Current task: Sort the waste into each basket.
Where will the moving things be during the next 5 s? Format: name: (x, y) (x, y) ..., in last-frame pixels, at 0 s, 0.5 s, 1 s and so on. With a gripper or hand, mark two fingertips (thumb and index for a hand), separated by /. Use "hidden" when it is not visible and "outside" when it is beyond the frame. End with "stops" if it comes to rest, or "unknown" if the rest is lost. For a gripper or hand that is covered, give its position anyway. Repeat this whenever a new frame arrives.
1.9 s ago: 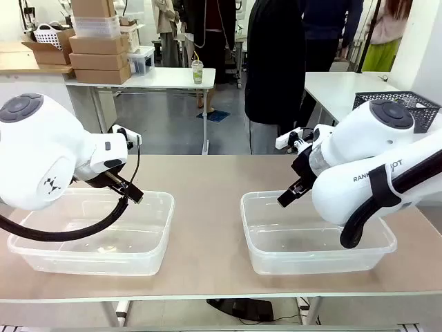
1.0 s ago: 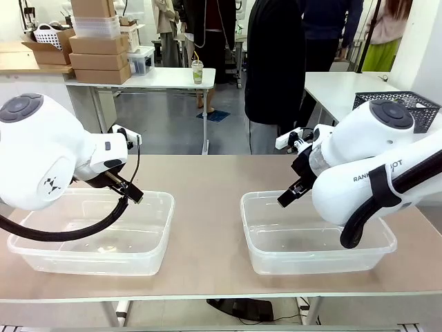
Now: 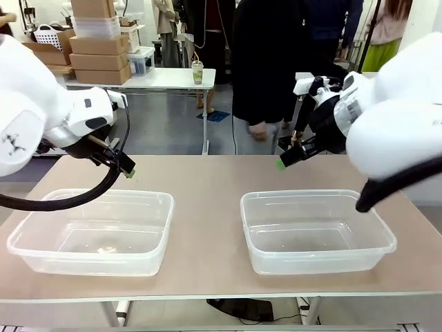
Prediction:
dark perforated basket: (325, 142) (335, 152) (345, 162) (349, 166) stops
crushed black can: hidden hidden (327, 166) (327, 166) (328, 166) (333, 165) hidden hidden hidden (329, 154) (328, 153)
crushed red can: hidden hidden (345, 160) (345, 160) (346, 160) (352, 156) hidden hidden hidden hidden (342, 148)
crushed red can: hidden hidden (359, 166) (359, 166) (360, 161) (366, 138) hidden hidden hidden hidden (344, 143)
hand on the left: (265, 136)/(260, 140) (248, 142)/(242, 148) (230, 149)/(225, 156) outside outside (343, 160)/(331, 169) (322, 124)/(316, 133) outside outside (330, 149)/(322, 156) (328, 146)/(320, 156)
hand on the right: outside outside outside outside outside (361, 137)/(373, 145) outside outside outside outside (341, 140)/(348, 145)
robot's left gripper: (129, 175)/(102, 162) (110, 132)/(99, 145) (79, 106)/(73, 132) (85, 117)/(78, 140) (36, 166)/(10, 163) (28, 176)/(1, 172) (34, 199)/(9, 190) (37, 205)/(12, 196) (44, 218)/(21, 210) (48, 216)/(29, 209) (45, 224)/(42, 222)
robot's right gripper: (309, 153)/(282, 164) (317, 136)/(306, 114) (338, 120)/(344, 83) (315, 135)/(316, 99) (203, 173)/(177, 152) (199, 183)/(170, 170) (211, 223)/(177, 219) (212, 224)/(177, 220) (200, 204)/(165, 203) (180, 228)/(150, 229) (169, 226)/(164, 226)

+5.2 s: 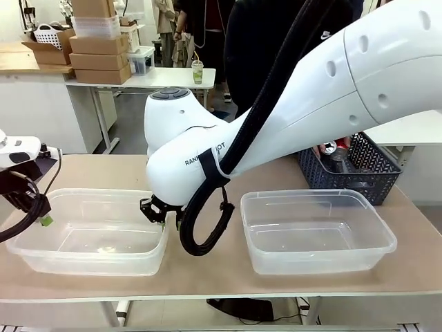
clear plastic bin: (93, 232) (95, 228) (111, 214) (136, 189) (157, 183) (215, 180) (228, 184) (220, 186) stops
crushed black can: (328, 152) (329, 155) (332, 153) (330, 156) (328, 152) (329, 137) hidden (333, 138) (285, 115) (249, 125) (229, 184)
crushed red can: (342, 148) (342, 147) (335, 145) (341, 154) (341, 151) (343, 135) hidden (337, 145) hidden hidden hidden
crushed red can: (344, 143) (343, 142) (338, 142) (346, 153) hidden (356, 124) hidden (352, 142) (342, 151) (335, 156) (334, 155)
hand on the left: (327, 145)/(320, 156) (341, 144)/(334, 152) (332, 144)/(327, 154) (337, 148)/(329, 158) (338, 146)/(331, 154) (334, 145)/(326, 153) outside (333, 142)/(329, 152) (285, 109)/(279, 128) (266, 89)/(261, 109) (291, 87)/(291, 101)
hand on the right: (341, 140)/(348, 145) (347, 144)/(356, 158) (334, 139)/(345, 155) (332, 143)/(340, 161) (340, 139)/(345, 154) (352, 120)/(357, 132) outside (346, 136)/(360, 144) outside outside outside
robot's left gripper: (48, 225)/(39, 221) (46, 220)/(44, 220) (57, 207)/(56, 207) (87, 175)/(85, 175) (95, 177)/(93, 177) (156, 172)/(153, 172) (165, 168)/(163, 169) (157, 175)/(155, 175) stops
robot's right gripper: (177, 227)/(161, 228) (173, 225)/(171, 225) (198, 202)/(196, 202) (225, 177)/(223, 177) (231, 176)/(229, 176) (292, 174)/(290, 174) (298, 186)/(296, 185) (288, 185)/(286, 185) stops

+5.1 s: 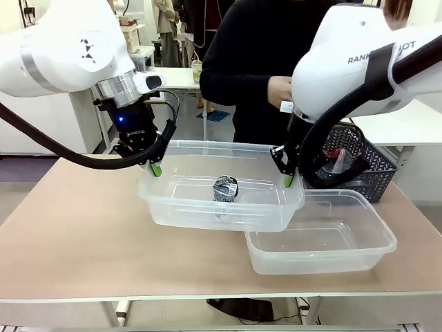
clear plastic bin: (222, 185) (222, 185) (222, 185) (222, 185) (222, 185) (222, 185) (222, 185) (221, 170) (219, 150) (219, 146) (219, 145)
crushed black can: (224, 196) (224, 196) (228, 199) (231, 202) (237, 206) (247, 211) (250, 213) (250, 197) (248, 174) (248, 169) (247, 167)
crushed red can: hidden (227, 121) (218, 152) (208, 182) (211, 192) (214, 202) (213, 204) (213, 187) (211, 164) (210, 160) (210, 159)
crushed red can: (334, 155) (334, 155) hidden hidden (233, 119) (193, 182) (184, 181) (187, 167) (188, 148) (188, 145) (189, 144)
hand on the left: (296, 86)/(297, 99) (233, 101)/(213, 130) (261, 100)/(249, 122) (290, 98)/(286, 114) (236, 98)/(226, 120) (222, 131)/(204, 139) (201, 125)/(196, 138) (182, 110)/(181, 141) (177, 112)/(176, 143) (178, 110)/(177, 140) (178, 111)/(179, 140)
hand on the right: outside (328, 148)/(334, 150) outside outside outside outside outside (277, 126)/(276, 146) (268, 119)/(256, 146) (267, 115)/(252, 143) (266, 115)/(251, 142)
robot's left gripper: (158, 174)/(156, 174) (158, 174)/(156, 174) (158, 174)/(156, 174) (158, 174)/(156, 174) (158, 174)/(156, 174) (158, 174)/(156, 174) (158, 174)/(156, 174) (160, 166)/(158, 167) (165, 139)/(163, 140) (166, 139)/(164, 139) (175, 135)/(153, 139)
robot's right gripper: (290, 185)/(288, 185) (290, 185)/(288, 185) (290, 185)/(288, 185) (290, 185)/(288, 185) (290, 185)/(288, 185) (290, 185)/(288, 185) (290, 185)/(288, 185) (288, 177)/(286, 177) (277, 146)/(275, 146) (278, 144)/(276, 144) (288, 142)/(267, 142)

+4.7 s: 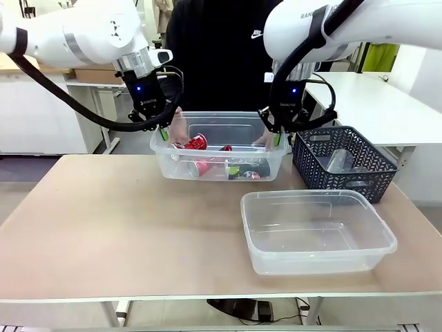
clear plastic bin: (220, 146) (219, 144) (218, 143) (217, 143) (216, 145) (210, 142) (190, 138) (121, 133) (85, 161) (77, 167) (77, 167)
crushed black can: (249, 169) (247, 166) (245, 164) (243, 164) (242, 167) (237, 165) hidden hidden (70, 174) (67, 175) (66, 176)
crushed red can: (211, 160) (210, 158) (210, 156) (209, 156) (209, 159) (204, 157) hidden hidden (80, 158) stops
crushed red can: (189, 145) (189, 143) (189, 141) (188, 142) (187, 144) (182, 143) (177, 143) hidden (104, 155) stops
hand on the left: (179, 109)/(178, 140) (178, 111)/(180, 139) (177, 114)/(183, 139) (176, 115)/(182, 139) (176, 117)/(182, 140) (169, 116)/(171, 140) outside (120, 93)/(110, 101) outside outside (329, 120)/(318, 145)
hand on the right: (267, 115)/(253, 143) (265, 115)/(251, 142) (264, 116)/(248, 141) (262, 117)/(246, 141) (261, 119)/(245, 143) (255, 112)/(247, 142) (253, 111)/(253, 136) outside (281, 151)/(287, 155) (279, 125)/(284, 136) (323, 152)/(342, 160)
robot's left gripper: (166, 139)/(164, 139) (177, 133)/(152, 138) (176, 131)/(151, 135) (177, 131)/(147, 136) (178, 131)/(148, 136) (193, 136)/(162, 145) (255, 207)/(218, 217) (265, 211)/(228, 220) (268, 228)/(231, 234) (257, 239)/(249, 240) (253, 240)/(250, 240)
robot's right gripper: (278, 144)/(276, 144) (290, 139)/(264, 138) (295, 132)/(269, 131) (300, 135)/(268, 134) (301, 134)/(269, 134) (302, 144)/(270, 145) (378, 205)/(339, 206) (397, 209)/(356, 208) (411, 228)/(373, 223) (382, 241)/(364, 238) (372, 238)/(369, 238)

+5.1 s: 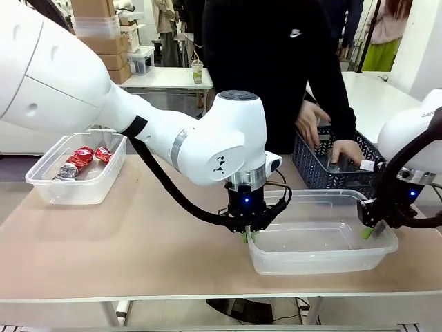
clear plastic bin: (319, 232) (317, 228) (311, 200) (308, 186) (250, 155) (216, 155) (218, 171) (222, 177) stops
clear plastic cup: (338, 162) (345, 149) (340, 154) (337, 159) (336, 159) (336, 163) (339, 159) (340, 157) (320, 136) (286, 103) (225, 144)
plastic bottle with blue cap: (352, 174) (327, 154) (329, 158) (330, 161) (333, 163) (335, 165) (338, 163) (338, 161) (338, 158) (337, 154) (336, 152)
clear oblong plastic container: (349, 173) (349, 158) (348, 161) stops
hand on the left: (329, 120)/(318, 145) (336, 129)/(329, 150) (335, 132)/(327, 149) (326, 139)/(319, 155) (328, 147)/(320, 160) (336, 153)/(325, 163) outside outside outside (278, 93)/(278, 113) (220, 140)/(206, 152)
hand on the right: (334, 160)/(356, 167) (346, 131)/(356, 142) (343, 138)/(350, 151) (343, 148)/(347, 162) (349, 162)/(371, 167) (351, 168)/(375, 169) (332, 154)/(353, 155) (328, 152)/(348, 152) outside outside (320, 144)/(325, 151)
robot's left gripper: (255, 240)/(248, 241) (249, 238)/(247, 238) (229, 198)/(227, 198) (229, 200)/(227, 200) (185, 152)/(183, 153) (140, 161)/(138, 161) (150, 180)/(148, 180) (155, 182)/(153, 182) stops
robot's right gripper: (376, 238)/(365, 237) (372, 236)/(371, 235) (372, 202)/(371, 202) (372, 195)/(371, 195) (322, 171)/(321, 171) (275, 159)/(274, 159) (284, 178)/(283, 178) (289, 185)/(288, 185) stops

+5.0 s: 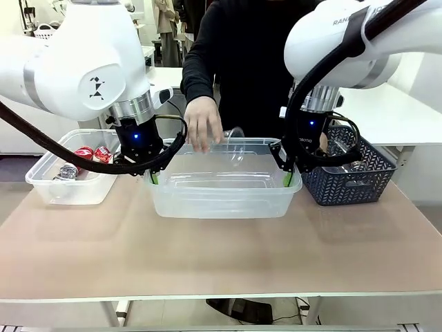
clear plastic bin: (223, 178) (223, 178) (223, 178) (223, 178) (223, 178) (223, 178) (223, 178) (222, 174) (221, 165) (219, 156) (219, 154)
clear plastic cup: (225, 144) (196, 171) (188, 181) (185, 181) (184, 181) (183, 181) (181, 181) (181, 177) (181, 166) (181, 156) (181, 154)
plastic bottle with blue cap: (336, 152) hidden (213, 131) (203, 158) (197, 174) (196, 175) (195, 177) (195, 173) (194, 162) (193, 152) (193, 149)
clear oblong plastic container: (347, 163) (347, 163) (347, 163) (285, 120) (241, 117) (233, 157) (233, 163) (233, 160) (232, 153) (231, 145) (231, 144)
hand on the left: (220, 140)/(206, 152) (279, 73)/(285, 96) (230, 128)/(217, 140) (236, 99)/(227, 122) (233, 103)/(222, 122) (218, 131)/(206, 137) (211, 123)/(205, 133) (203, 118)/(197, 133) (188, 116)/(186, 135) (173, 115)/(175, 138) (170, 114)/(172, 138)
hand on the right: (320, 144)/(325, 151) outside (331, 154)/(349, 152) (292, 114)/(297, 127) (269, 90)/(265, 112) outside (331, 115)/(337, 119) outside outside (262, 119)/(256, 145) (262, 120)/(256, 146)
robot's left gripper: (155, 182)/(153, 182) (155, 182)/(153, 182) (155, 182)/(153, 182) (155, 182)/(153, 182) (155, 182)/(153, 182) (154, 182)/(153, 182) (154, 182)/(153, 183) (155, 182)/(153, 183) (160, 160)/(159, 161) (162, 156)/(160, 156) (161, 157)/(160, 157)
robot's right gripper: (288, 186)/(287, 185) (288, 186)/(287, 185) (288, 186)/(287, 185) (288, 186)/(287, 185) (288, 186)/(287, 185) (288, 186)/(287, 186) (288, 186)/(287, 186) (288, 186)/(287, 186) (280, 170)/(279, 169) (275, 163)/(274, 163) (275, 162)/(274, 162)

